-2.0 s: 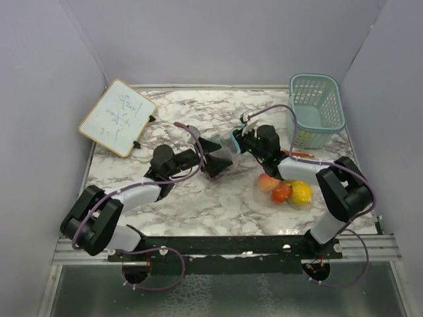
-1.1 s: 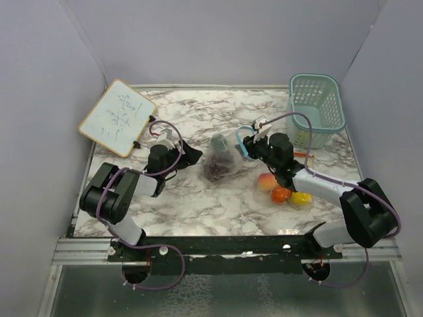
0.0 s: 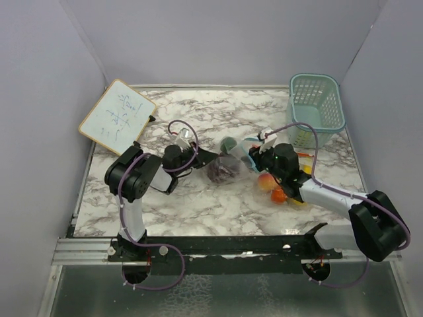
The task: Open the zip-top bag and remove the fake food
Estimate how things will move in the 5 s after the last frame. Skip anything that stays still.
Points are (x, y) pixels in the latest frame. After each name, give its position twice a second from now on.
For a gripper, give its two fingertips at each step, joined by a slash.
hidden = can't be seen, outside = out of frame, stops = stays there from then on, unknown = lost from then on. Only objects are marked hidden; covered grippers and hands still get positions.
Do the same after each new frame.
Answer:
clear bag with blue zipper: (231, 160) (220, 159) stops
green fake avocado: (228, 145) (223, 140) (222, 145) (222, 148) (223, 150) (225, 153) (228, 155) (228, 155) (228, 154) (226, 153) (225, 152)
dark red grape bunch: (227, 166) (210, 155) (207, 159) (207, 161) (208, 163) (209, 165) stops
dark red grape bunch: (220, 172) (204, 160) (201, 165) (201, 167) (202, 169) stops
robot's left gripper: (216, 154)/(216, 154) (210, 140)/(210, 140) (206, 147)/(206, 147) (203, 151)/(203, 151) (203, 154)/(203, 154) (203, 155)/(203, 155) (202, 157)/(202, 157) (203, 157)/(203, 157) stops
robot's right gripper: (242, 157)/(249, 153) (240, 161)/(248, 157) (235, 168)/(242, 164) (228, 162)/(235, 160) (228, 164)/(235, 162) (233, 160)/(234, 160) (242, 157)/(249, 156) (260, 158)/(261, 158) (242, 153)/(243, 153) (228, 151)/(232, 150) (225, 154)/(235, 148)

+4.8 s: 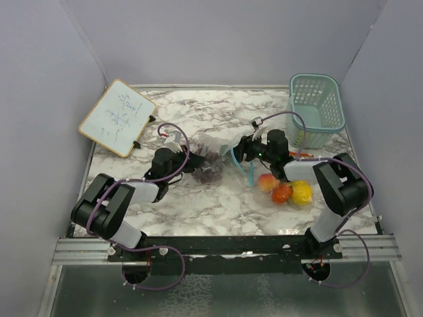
green fake avocado: (226, 153) (224, 151) (223, 151) (229, 149) (234, 147) hidden hidden hidden hidden (317, 124) (317, 124)
robot's right gripper: (227, 152)/(235, 148) (221, 154)/(232, 148) (219, 156)/(230, 149) (220, 155)/(229, 148) (232, 152)/(243, 146) (249, 144)/(263, 139) (302, 104)/(318, 107) (313, 108)/(335, 115) (292, 104)/(317, 106) (260, 137)/(273, 134) (244, 147)/(246, 147)

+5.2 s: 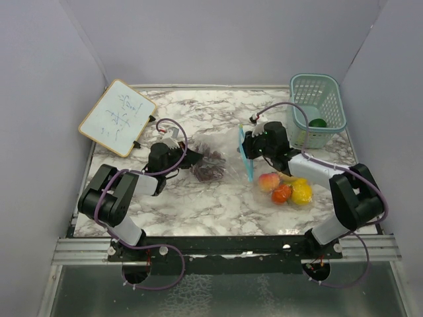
clear bag with blue zipper: (223, 157) (220, 157) (218, 160) (218, 160) (216, 156) (214, 154) (214, 154) (215, 155) stops
dark red grape bunch: (213, 164) (213, 164) (212, 165) (212, 164) (223, 155) (231, 150) (242, 141) (276, 106) (295, 99) (312, 93) (308, 112)
dark red grape bunch: (204, 167) (204, 167) (202, 167) (201, 166) (198, 163) stops
robot's left gripper: (202, 155)/(202, 155) (201, 157)/(201, 157) (202, 158)/(202, 158) (200, 158)/(200, 158) (193, 154)/(193, 154) (191, 156)/(191, 156) (191, 157)/(191, 157) (191, 156)/(192, 156) (194, 156)/(194, 156) stops
robot's right gripper: (237, 150)/(239, 149) (222, 159)/(227, 157) (214, 165)/(223, 162) (217, 164)/(220, 163) (225, 158)/(227, 157) (231, 148)/(234, 147) (240, 142)/(243, 141) (269, 101)/(273, 101) (300, 89)/(304, 90) (319, 81)/(322, 82) (316, 94)/(323, 97)

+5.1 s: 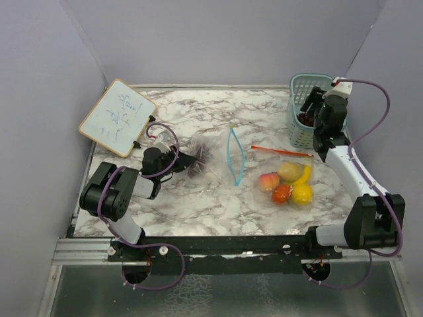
clear bag with blue zipper: (216, 157) (216, 157) (217, 157) (219, 158) (225, 161) (223, 163) (219, 164) (217, 163) (215, 162) (220, 162) (219, 161)
dark red grape bunch: (198, 160) (199, 160) (199, 160) (204, 162) (216, 168) (215, 171) (213, 169) (216, 167) (228, 162) (237, 147) (264, 131)
robot's left gripper: (195, 158)/(195, 158) (195, 157)/(195, 157) (196, 156)/(196, 156) (196, 156)/(196, 156) (208, 150)/(208, 150) (205, 155)/(206, 155) (202, 158)/(203, 158) (198, 156)/(198, 156) (191, 157)/(191, 157) (195, 160)/(195, 160) (193, 161)/(193, 161)
robot's right gripper: (309, 97)/(325, 102) (280, 117)/(294, 117) (236, 149)/(242, 146) (225, 160)/(228, 159) (218, 163)/(220, 162) (219, 163)/(226, 160) (214, 175)/(221, 171) (219, 169)/(220, 169) (234, 160)/(234, 160) (237, 142)/(238, 141) (274, 106)/(275, 105)

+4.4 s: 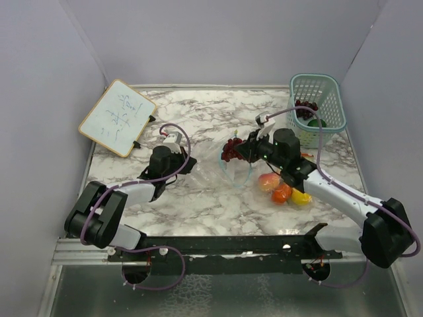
clear bag with blue zipper: (220, 162) (219, 161) (218, 160) (213, 152) (203, 134) (194, 118) (192, 119) stops
dark red grape bunch: (232, 150) (259, 134) (286, 119) (303, 110) stops
robot's left gripper: (195, 160)/(196, 160) (193, 161)/(193, 161) (193, 162)/(193, 162) (193, 154)/(194, 154) (188, 134)/(188, 134) (167, 115)/(168, 115) (155, 115)/(170, 109) (222, 130)/(237, 131) (247, 139)/(257, 140) (252, 147)/(258, 147) (257, 145)/(257, 145)
robot's right gripper: (236, 146)/(237, 146) (266, 112)/(267, 112) (308, 92)/(310, 93) (316, 110)/(319, 111) (301, 107)/(320, 109) (296, 112)/(316, 113) (293, 115)/(312, 117) (295, 117)/(314, 119) (294, 122)/(313, 123) stops

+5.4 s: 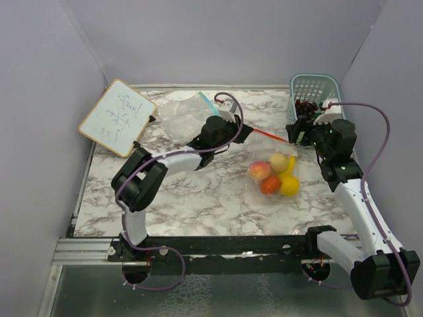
clear bag with red zipper: (272, 166) (259, 157) (245, 151) (243, 157) (241, 162) (244, 156) (245, 160) (245, 159) (242, 161) (237, 159) (232, 152)
pink fake peach: (259, 170) (241, 165) (223, 164) (221, 169) (219, 171) (222, 157) (221, 160) (223, 160) (220, 165) (215, 164) (209, 158)
red-orange fake tomato: (270, 184) (251, 172) (235, 166) (232, 168) (230, 170) (232, 162) (232, 166) (233, 163) (231, 169) (227, 167) (222, 161)
yellow fake lemon: (289, 186) (270, 174) (253, 168) (251, 170) (249, 172) (253, 170) (254, 176) (256, 172) (254, 175) (251, 173) (246, 165)
pale yellow fake pear: (279, 162) (264, 159) (249, 158) (247, 162) (246, 165) (246, 164) (245, 168) (246, 165) (244, 169) (239, 166) (233, 159)
yellow fake banana: (288, 168) (272, 161) (258, 156) (253, 160) (250, 165) (251, 165) (251, 170) (252, 168) (250, 171) (247, 168) (241, 161)
robot's left gripper: (251, 128)/(252, 128) (246, 117)/(246, 117) (233, 123)/(233, 124) (233, 135)/(233, 135) (232, 140)/(232, 140) (230, 124)/(233, 133) (247, 116)/(249, 137) (252, 142)/(252, 144) (250, 147)/(250, 148) (225, 130)/(225, 130) (222, 128)/(222, 128)
robot's right gripper: (288, 125)/(306, 124) (274, 128)/(290, 120) (266, 137)/(277, 125) (262, 143)/(271, 128) (259, 143)/(265, 131) (258, 139)/(258, 138) (252, 139)/(252, 138) (251, 140)/(251, 139) (253, 139)/(258, 129) (257, 134)/(271, 118) (252, 138)/(265, 119)

